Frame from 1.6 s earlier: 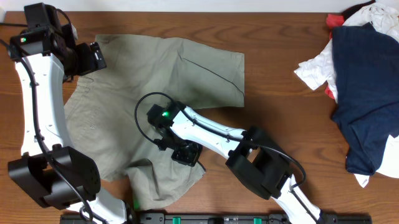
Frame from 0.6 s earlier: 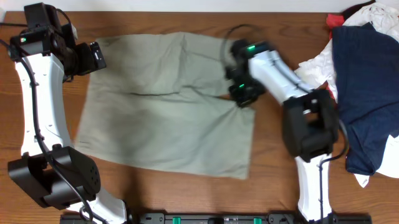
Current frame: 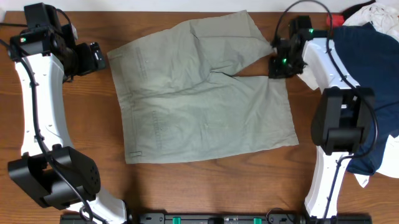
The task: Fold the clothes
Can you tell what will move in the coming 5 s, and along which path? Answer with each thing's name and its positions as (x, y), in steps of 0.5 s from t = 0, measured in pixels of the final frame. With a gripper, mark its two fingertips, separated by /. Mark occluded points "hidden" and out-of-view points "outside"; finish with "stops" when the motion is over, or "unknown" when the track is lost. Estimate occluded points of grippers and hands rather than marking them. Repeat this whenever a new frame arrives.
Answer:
khaki green shorts: (199, 97) (199, 97) (199, 97) (199, 97) (199, 97) (202, 98) (209, 101) (213, 103) stops
left gripper: (97, 47)/(101, 66) (93, 53)/(99, 71) (90, 58)/(97, 77) (87, 63)/(95, 81) (87, 63)/(95, 81) (87, 63)/(95, 81) (87, 63)/(95, 81) (92, 69)/(98, 88) (118, 102)/(113, 124) (145, 134)/(128, 161) (145, 138)/(133, 159)
right gripper: (271, 74)/(274, 77) (268, 61)/(271, 67) (265, 49)/(268, 58) (263, 40)/(265, 51) (260, 49)/(262, 55) (264, 59)/(265, 63) (277, 68)/(279, 73) (290, 62)/(292, 73) (295, 71)/(295, 85) (301, 80)/(297, 98) (292, 82)/(288, 101)

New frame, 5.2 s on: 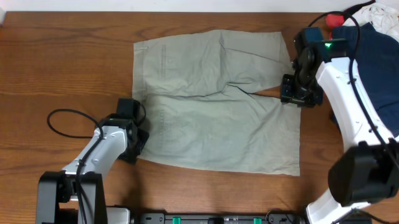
khaki green shorts: (213, 103) (212, 105) (212, 105) (212, 105) (212, 103) (211, 102) (208, 95) (201, 78) (201, 99) (199, 100) (195, 101)
left gripper: (144, 138)/(135, 157) (142, 146)/(140, 149) (142, 146)/(140, 149) (142, 146)/(140, 149) (142, 146)/(140, 149) (142, 146)/(140, 149) (141, 140)/(139, 144) (138, 128)/(135, 132) (127, 144)/(124, 148) (130, 137)/(128, 141) (132, 115)/(130, 119)
right gripper: (286, 83)/(284, 102) (296, 105)/(291, 124) (277, 142)/(279, 159) (273, 160)/(285, 175) (281, 164)/(293, 176) (291, 160)/(297, 168) (296, 139)/(298, 143) (309, 84)/(309, 88) (326, 85)/(327, 90) (295, 57)/(295, 62) (259, 48)/(259, 55)

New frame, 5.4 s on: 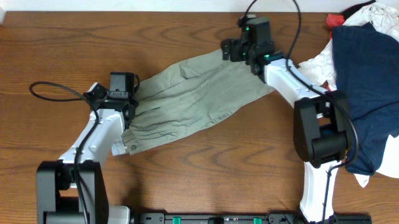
khaki green shorts: (191, 101) (189, 101) (189, 101) (195, 103) (211, 105) (220, 104) stops
left gripper: (134, 101)/(133, 106) (112, 100)/(109, 104) (112, 101)/(110, 106) (116, 102)/(114, 107) (127, 100)/(128, 105) (140, 100)/(142, 105) (144, 100)/(147, 106) stops
right gripper: (224, 45)/(225, 59) (252, 46)/(251, 63) (241, 67)/(244, 82) (246, 81)/(248, 89) (264, 90)/(265, 95) (270, 85)/(271, 90) (256, 69)/(257, 75) (247, 57)/(247, 69) (252, 50)/(250, 67) (260, 50)/(255, 66) (265, 53)/(259, 67)

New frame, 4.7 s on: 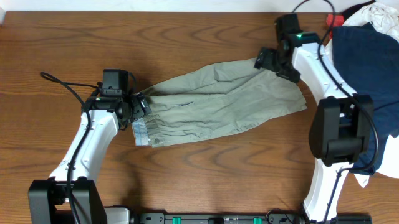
khaki green shorts: (221, 103) (221, 103) (221, 103) (219, 99) (219, 99) (219, 99) (219, 99) (218, 99) (203, 99) (192, 98) (201, 90)
left gripper: (144, 100)/(147, 106) (144, 100)/(147, 106) (144, 99)/(147, 105) (143, 96)/(147, 106) (143, 94)/(149, 110) (153, 100)/(156, 119) (155, 105)/(157, 121) (151, 111)/(152, 117) (140, 98)/(140, 104) (135, 86)/(135, 91) (154, 75)/(153, 81)
right gripper: (262, 51)/(257, 67) (267, 55)/(261, 67) (265, 60)/(263, 65) (259, 50)/(257, 55) (256, 37)/(252, 53) (256, 40)/(254, 59) (256, 41)/(255, 60) (256, 44)/(255, 63) (251, 55)/(250, 72) (247, 65)/(247, 81) (252, 73)/(252, 86)

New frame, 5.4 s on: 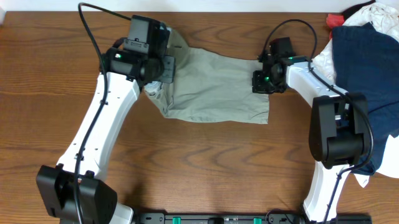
khaki green shorts: (209, 84) (219, 84) (226, 85) (229, 85) (230, 85) (229, 86) (229, 86) (228, 86) (226, 86) (223, 83) (237, 63)
left gripper: (169, 67)/(168, 73) (201, 71)/(200, 77) (229, 79)/(227, 85) (245, 85)/(242, 91) (252, 85)/(249, 91) (256, 84)/(253, 91) (260, 78)/(255, 93) (241, 71)/(237, 91) (207, 65)/(206, 85) (188, 63)/(188, 83) (185, 64)/(185, 84)
right gripper: (256, 80)/(256, 90) (258, 82)/(257, 91) (259, 83)/(258, 92) (259, 83)/(258, 92) (259, 83)/(258, 92) (259, 84)/(258, 93) (270, 79)/(267, 91) (271, 80)/(268, 92) (260, 87)/(259, 97) (252, 90)/(252, 95) (265, 63)/(264, 68)

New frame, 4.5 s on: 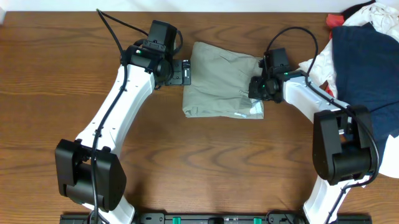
khaki green shorts: (223, 83) (237, 63) (224, 66) (190, 86) (196, 86) (196, 86) (182, 83) (176, 82) (176, 82) (175, 81) (170, 75)
left gripper: (188, 63)/(188, 83) (185, 64)/(185, 84) (185, 64)/(185, 84) (183, 65)/(183, 85) (188, 85)/(187, 104) (188, 102)/(185, 119) (163, 93)/(162, 108) (181, 96)/(175, 112) (210, 113)/(199, 128) (204, 113)/(194, 126) (190, 98)/(181, 111)
right gripper: (252, 90)/(252, 95) (265, 63)/(264, 68) (247, 72)/(247, 77) (203, 98)/(205, 103) (238, 55)/(235, 70) (261, 50)/(256, 67) (261, 51)/(257, 69) stops

